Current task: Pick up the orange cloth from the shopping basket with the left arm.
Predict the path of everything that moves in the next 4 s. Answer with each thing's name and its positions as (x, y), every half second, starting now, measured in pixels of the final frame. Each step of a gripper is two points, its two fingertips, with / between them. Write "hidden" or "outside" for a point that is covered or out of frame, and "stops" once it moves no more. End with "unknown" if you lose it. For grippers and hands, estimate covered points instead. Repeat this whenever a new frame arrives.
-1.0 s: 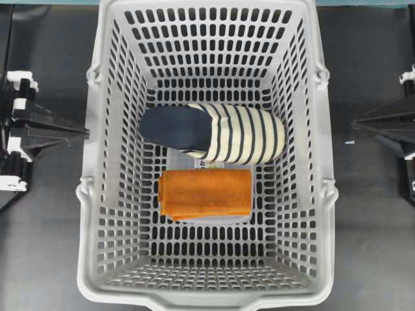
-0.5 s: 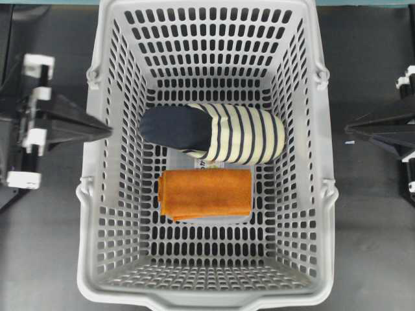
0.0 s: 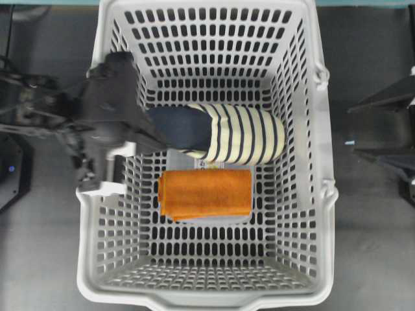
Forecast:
orange cloth: (205, 194) (205, 194) (205, 194) (205, 194) (203, 190) (202, 173) (202, 162) stops
robot's left gripper: (176, 140)/(176, 145) (218, 147)/(213, 201) (224, 169)/(219, 217) (220, 177)/(215, 220) (218, 188)/(216, 199) (226, 147)/(225, 162) (222, 144)/(221, 160) stops
robot's right gripper: (368, 155)/(363, 100) (377, 151)/(371, 97) (382, 150)/(377, 95) (382, 150)/(377, 95) (383, 149)/(378, 95) (388, 147)/(383, 92) stops

